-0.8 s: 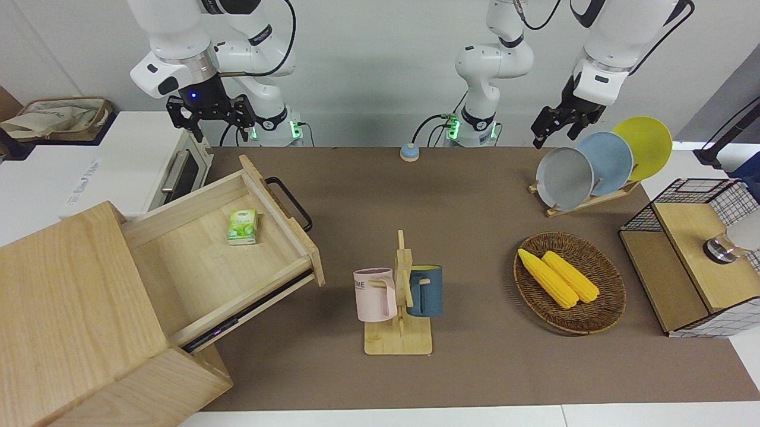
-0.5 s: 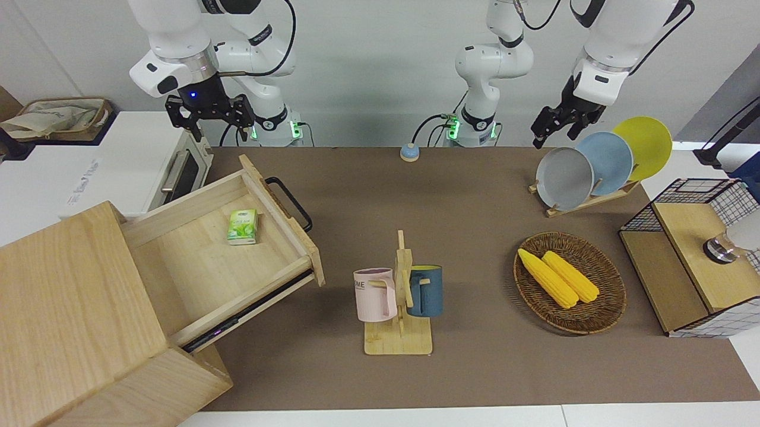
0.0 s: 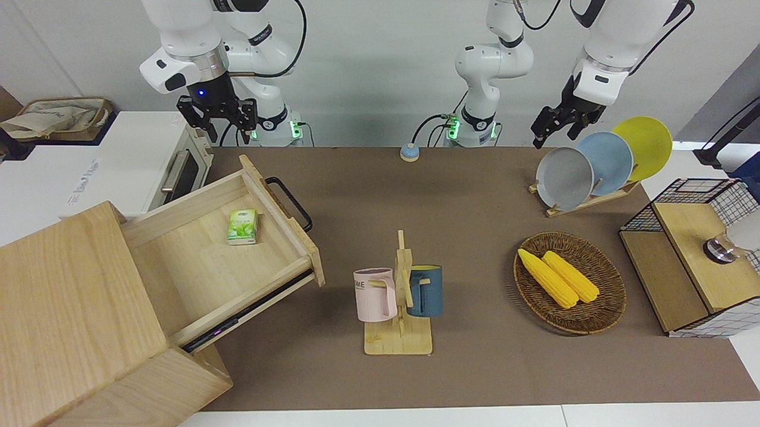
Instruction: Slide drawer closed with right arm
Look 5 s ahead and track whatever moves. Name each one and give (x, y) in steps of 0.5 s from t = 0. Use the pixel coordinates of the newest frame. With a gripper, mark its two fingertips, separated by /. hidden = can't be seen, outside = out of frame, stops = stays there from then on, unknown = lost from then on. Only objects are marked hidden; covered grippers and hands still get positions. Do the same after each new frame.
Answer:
wooden drawer with black handle: (217, 251) (217, 251) (217, 251) (217, 251) (217, 251) (217, 251) (214, 253) (204, 258) (183, 270) (125, 302) (104, 315)
small green box: (242, 227) (242, 227) (242, 227) (242, 227) (242, 227) (242, 227) (239, 228) (229, 233) (207, 244) (148, 274) hidden
left gripper: (214, 141)/(247, 144) (263, 135)/(283, 135) (313, 129)/(318, 127) (336, 148)/(340, 146) (331, 166)/(336, 163) (319, 188)/(323, 185) (304, 209)/(308, 205) (287, 220)/(292, 216) (268, 231)/(273, 227) (209, 257)/(215, 253) (190, 265)/(196, 262)

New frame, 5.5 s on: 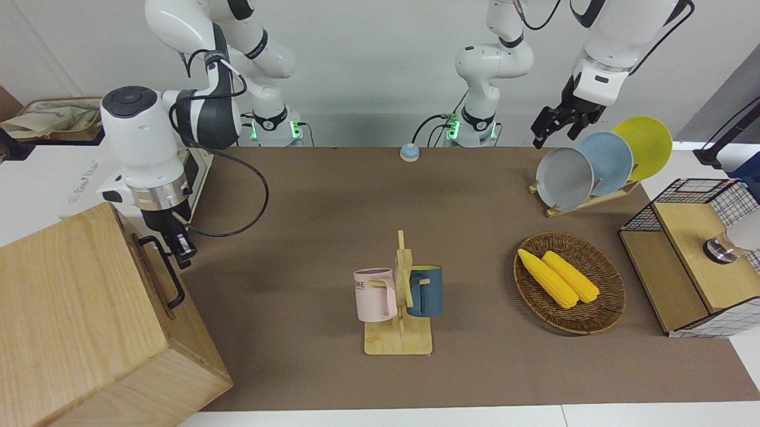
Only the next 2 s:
left gripper: (182, 269)/(188, 266) (218, 222)/(223, 220) (238, 180)/(245, 180) (228, 153)/(250, 153) (215, 141)/(260, 141)

